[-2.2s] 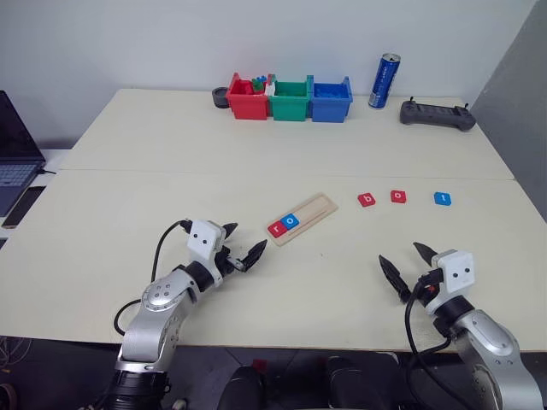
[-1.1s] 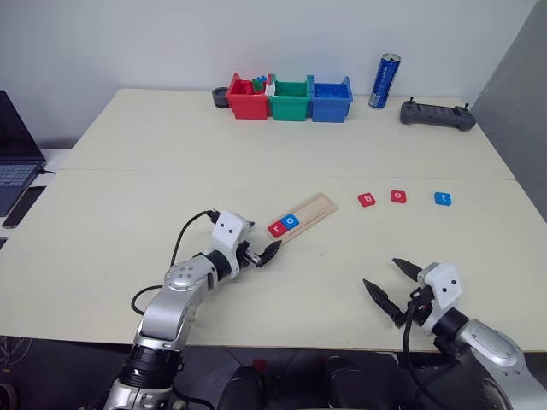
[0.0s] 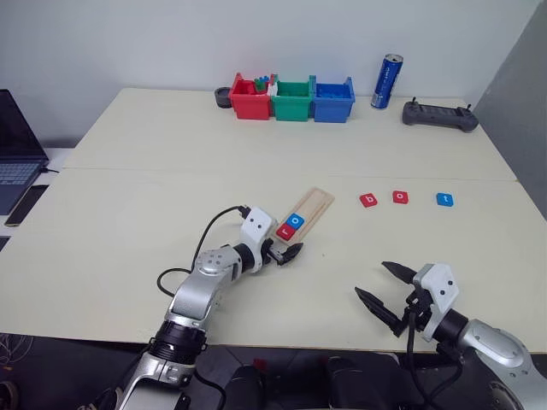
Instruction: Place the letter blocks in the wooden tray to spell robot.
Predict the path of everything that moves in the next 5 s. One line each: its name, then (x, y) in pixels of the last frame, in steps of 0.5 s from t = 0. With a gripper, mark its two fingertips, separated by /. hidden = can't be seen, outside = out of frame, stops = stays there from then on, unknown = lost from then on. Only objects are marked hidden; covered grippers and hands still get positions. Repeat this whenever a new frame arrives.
wooden tray: (303, 217) (303, 216) (302, 215) (302, 214) (302, 210) (321, 233) (361, 269) (357, 277) (348, 282) (345, 285) (344, 288)
red letter r block: (285, 231) (283, 229) (280, 225) (277, 221) (279, 219) (293, 238) (327, 265) (322, 270) (313, 276) (310, 279) (308, 280)
blue letter o block: (295, 221) (293, 219) (292, 217) (290, 214) (291, 212) (308, 234) (345, 265) (342, 272) (332, 277) (329, 280) (327, 283)
left gripper: (303, 243)/(275, 225) (301, 239)/(274, 222) (297, 234)/(272, 217) (294, 230)/(271, 212) (296, 228)/(275, 210) (305, 252)/(293, 228) (334, 284)/(331, 253) (329, 290)/(328, 258) (320, 297)/(319, 264) (315, 300)/(314, 265) (312, 303)/(309, 266)
right gripper: (355, 287)/(381, 262) (356, 286)/(382, 261) (357, 284)/(384, 259) (359, 282)/(385, 257) (352, 279)/(379, 252) (362, 288)/(387, 257) (390, 309)/(417, 277) (397, 311)/(425, 278) (387, 310)/(410, 273) (383, 309)/(405, 272) (381, 309)/(403, 272)

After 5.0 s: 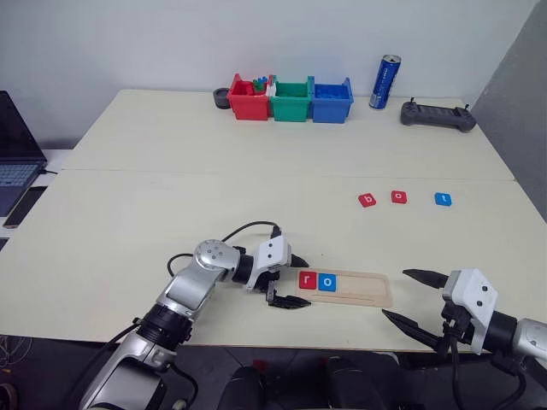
red letter b block: (368, 200) (368, 200) (368, 200) (365, 198) (372, 197) (403, 220) (415, 250) (426, 274) (426, 275) (426, 275) (418, 281)
left gripper: (312, 303)/(309, 266) (295, 288)/(287, 252) (280, 296)/(273, 258) (278, 302)/(273, 262) stops
right gripper: (381, 309)/(403, 272) (377, 273)/(398, 239) (361, 217)/(390, 199) (354, 203)/(378, 194) (363, 200)/(382, 193) (393, 219)/(412, 213) (403, 238)/(428, 236) (409, 263)/(438, 252) (417, 285)/(434, 255) (417, 294)/(424, 262) (410, 293)/(412, 271)

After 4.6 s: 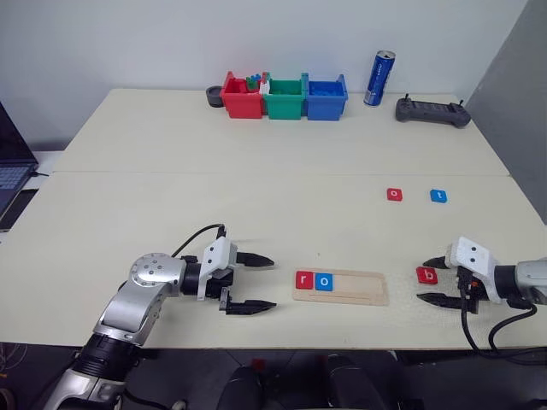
wooden tray: (339, 287) (339, 287) (341, 287) (342, 287) (342, 290) (342, 291) (342, 291) (341, 295) (340, 299) stops
red letter r block: (303, 280) (303, 280) (306, 280) (306, 280) (305, 285) (305, 286) (305, 286) (304, 292) (304, 297) stops
blue letter o block: (323, 282) (323, 282) (325, 282) (326, 282) (325, 285) (325, 286) (325, 286) (324, 292) (324, 296) stops
red letter b block: (426, 275) (415, 283) (362, 285) (348, 281) (346, 283) (346, 285) (346, 285) (345, 289) (343, 294) stops
left gripper: (277, 304)/(275, 263) (276, 302)/(273, 261) (273, 298)/(270, 258) (271, 301)/(269, 261) (272, 302)/(268, 262) (268, 307)/(266, 268) (268, 308)/(265, 269) (270, 309)/(267, 269) (274, 307)/(270, 267) (273, 305)/(269, 264) (263, 308)/(261, 269)
right gripper: (416, 296)/(422, 264) (409, 292)/(409, 272) (354, 295)/(357, 274) (340, 290)/(343, 269) (339, 296)/(341, 267) (345, 291)/(349, 251) (347, 273)/(349, 260) (344, 274)/(345, 269) (342, 281)/(342, 275) (347, 309)/(347, 289) (338, 322)/(339, 304)

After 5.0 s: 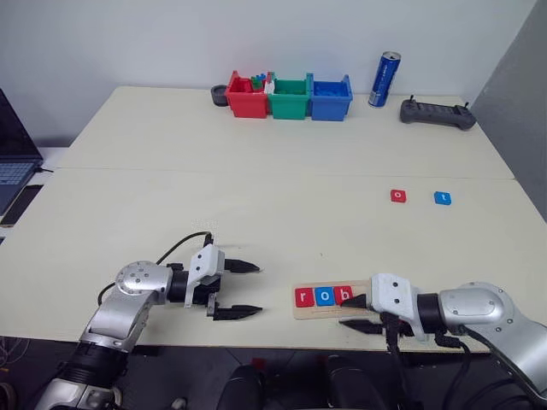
red letter o block: (399, 196) (399, 196) (399, 196) (394, 193) (395, 190) (411, 220) (423, 252) (429, 257) stops
blue letter t block: (444, 198) (444, 198) (444, 198) hidden hidden (433, 192) stops
right gripper: (338, 322)/(339, 304) (349, 287)/(354, 262) (368, 202)/(394, 188) (385, 191)/(413, 188) (387, 194)/(405, 191) (404, 225)/(422, 221) (415, 257)/(433, 252) (420, 262)/(439, 259) (415, 256)/(446, 254) (421, 257)/(455, 246) (430, 269)/(452, 244)

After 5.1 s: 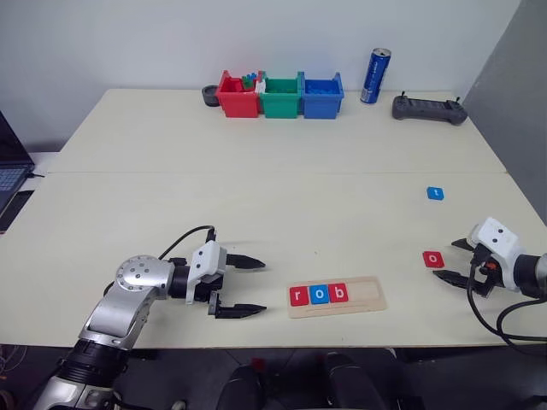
red letter o block: (432, 259) (432, 259) (410, 266) (385, 290) (362, 288) stops
right gripper: (432, 272)/(450, 243) (426, 272)/(434, 247) (412, 277)/(415, 259) (388, 302)/(386, 280) (367, 298)/(362, 277) (367, 298)/(362, 277) (367, 300)/(362, 278) (368, 297)/(366, 269) (369, 294)/(370, 261) (376, 289)/(376, 285) (372, 289)/(372, 285)

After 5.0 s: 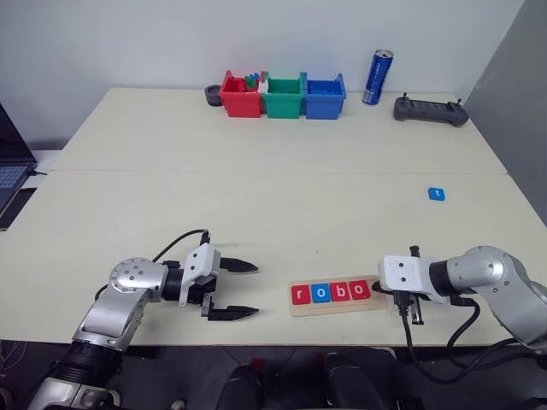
red letter o block: (360, 290) (356, 290) (351, 290) stops
blue letter t block: (437, 194) (437, 194) (437, 194) (437, 194) hidden (433, 192) (430, 195) (425, 227) (424, 255) (420, 273) (419, 278)
left gripper: (259, 309)/(258, 269) (259, 312)/(258, 271) (256, 311)/(256, 270) (257, 310)/(255, 269) (259, 303)/(257, 263) (264, 300)/(262, 258) (266, 299)/(263, 258) (265, 301)/(263, 259) (265, 302)/(263, 260) stops
right gripper: (372, 289)/(372, 285) (365, 290)/(365, 287) (360, 290)/(360, 287) (369, 273)/(375, 267) (398, 197)/(430, 185) (416, 189)/(444, 187) (419, 196)/(440, 193) (417, 231)/(435, 224) (415, 258)/(434, 252) (411, 276)/(430, 271) (407, 264)/(441, 258)

